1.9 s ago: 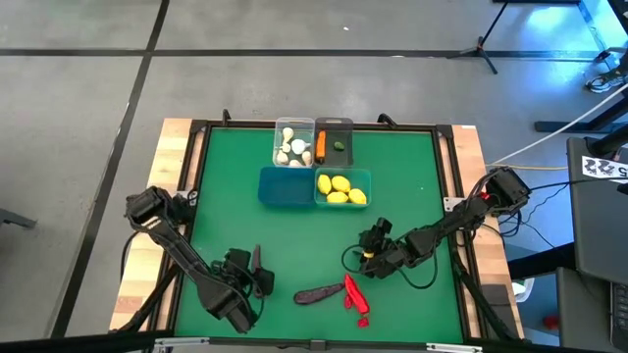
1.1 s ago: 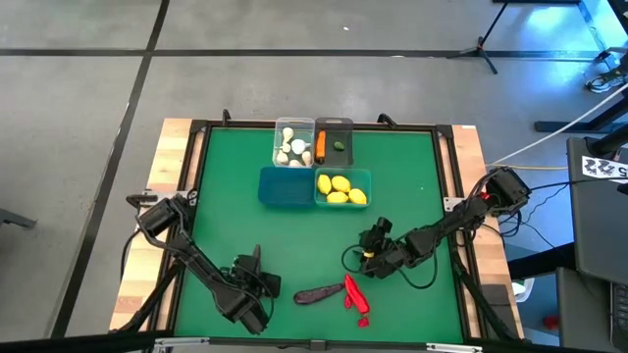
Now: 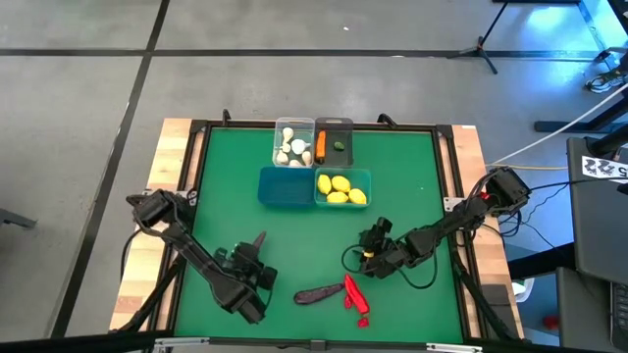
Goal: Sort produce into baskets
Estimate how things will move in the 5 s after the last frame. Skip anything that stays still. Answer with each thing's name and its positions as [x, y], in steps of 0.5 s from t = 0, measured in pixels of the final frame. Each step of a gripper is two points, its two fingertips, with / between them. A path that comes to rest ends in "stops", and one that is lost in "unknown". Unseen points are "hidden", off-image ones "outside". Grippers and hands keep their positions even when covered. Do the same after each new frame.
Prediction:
purple eggplant: [250, 254] [265, 214] [288, 186] [295, 178] [287, 178] [287, 178] [287, 178] [287, 181] [287, 182] [287, 179] [287, 187]
robot's left gripper: [249, 255]/[257, 258] [260, 212]/[267, 219] [283, 180]/[285, 189] [294, 175]/[294, 185] [286, 176]/[286, 185] [287, 176]/[288, 184] [287, 176]/[287, 185] [287, 179]/[287, 188] [287, 181]/[287, 190] [287, 175]/[288, 183] [287, 175]/[288, 184]

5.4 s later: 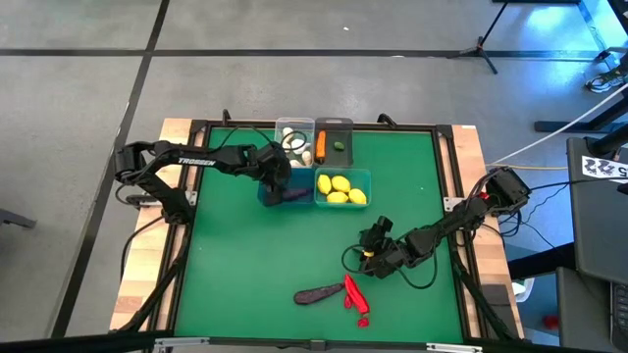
dark purple eggplant: [318, 294] [318, 294] [318, 294] [318, 294] [318, 294] [318, 295] [318, 296] [318, 297] [317, 294] [313, 280] [295, 232]
robot's left gripper: [286, 177]/[287, 190] [290, 176]/[292, 190] [305, 237]/[303, 252] [316, 271]/[311, 291] [334, 267]/[334, 285] [329, 274]/[331, 291] [328, 286]/[329, 302] [325, 289]/[326, 305] [325, 297]/[326, 305] [320, 284]/[320, 292] [301, 232]/[301, 241]

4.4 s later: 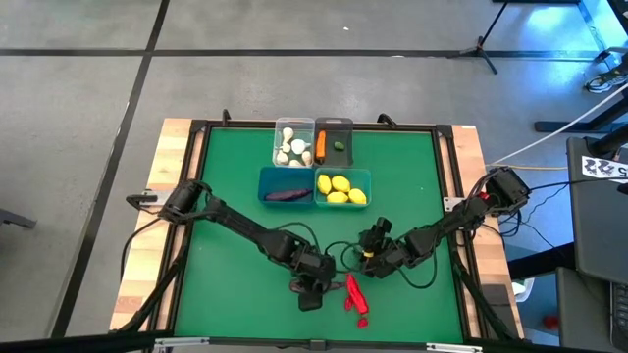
dark purple eggplant: [315, 286] [297, 239] [284, 189] [285, 179] [287, 181] stops
robot's left gripper: [321, 286]/[321, 294] [303, 240]/[303, 250] [290, 184]/[290, 194] [289, 176]/[290, 185] [294, 179]/[294, 187] [294, 183]/[294, 194] [292, 174]/[292, 189] [313, 206]/[310, 225] [336, 268]/[327, 287] [348, 271]/[337, 287] [358, 271]/[345, 285]
robot's right gripper: [352, 250]/[359, 235] [352, 250]/[359, 234] [352, 250]/[359, 234] [353, 249]/[360, 234] [353, 247]/[360, 232] [353, 247]/[360, 232] [351, 247]/[359, 232] [348, 257]/[353, 241] [346, 251]/[351, 234] [356, 230]/[362, 211] [358, 229]/[363, 209]

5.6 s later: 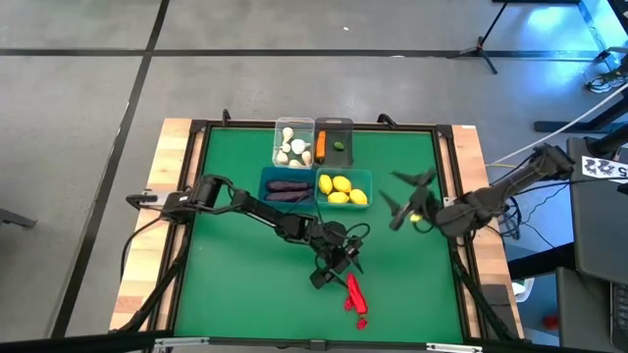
long red chili pepper: [356, 294] [356, 294] [356, 294] [356, 294] [356, 293] [359, 290] [367, 281] [375, 271] [372, 216] [353, 158] [335, 134]
robot's left gripper: [362, 274]/[349, 288] [363, 270]/[350, 283] [364, 278]/[350, 290] [362, 279]/[348, 291] [359, 280]/[348, 290] [359, 280]/[350, 288] [359, 274]/[354, 279] [363, 271]/[360, 275] [362, 209]/[363, 214] [345, 162]/[349, 166] [332, 139]/[337, 140]
robot's right gripper: [378, 190]/[390, 173] [401, 192]/[408, 174] [405, 194]/[411, 176] stops

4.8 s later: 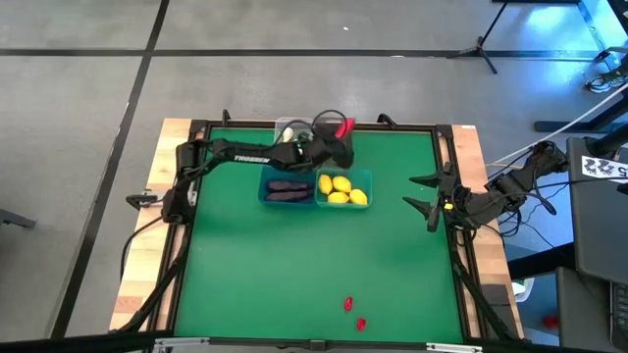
long red chili pepper: [341, 133] [326, 135] [328, 139] [338, 138] [338, 141] [338, 147] [336, 155] stops
robot's left gripper: [334, 142]/[339, 144] [322, 144]/[328, 144] [324, 149]/[329, 149] [332, 148]/[337, 148] [331, 150]/[336, 151] [328, 151]/[336, 153] [336, 153]/[346, 160] [348, 246]/[346, 261] [365, 295]/[355, 309] [363, 301]/[352, 313] [358, 306]/[348, 316]

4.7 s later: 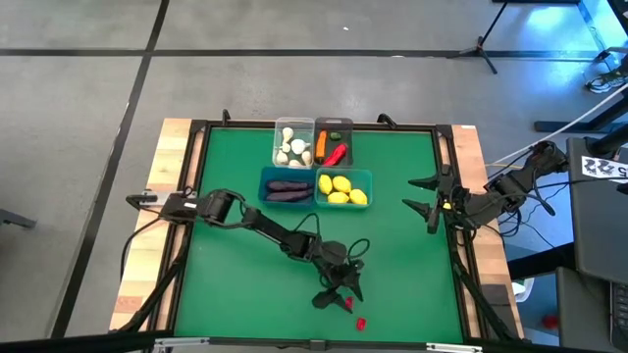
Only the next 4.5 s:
robot's left gripper: [361, 304]/[350, 315] [359, 304]/[348, 313] [355, 309]/[342, 317] [356, 308]/[344, 316] [359, 303]/[347, 311] [371, 262]/[366, 278] [354, 277]/[359, 295] [353, 279]/[354, 296] [362, 269]/[363, 286] [352, 293]/[353, 310]

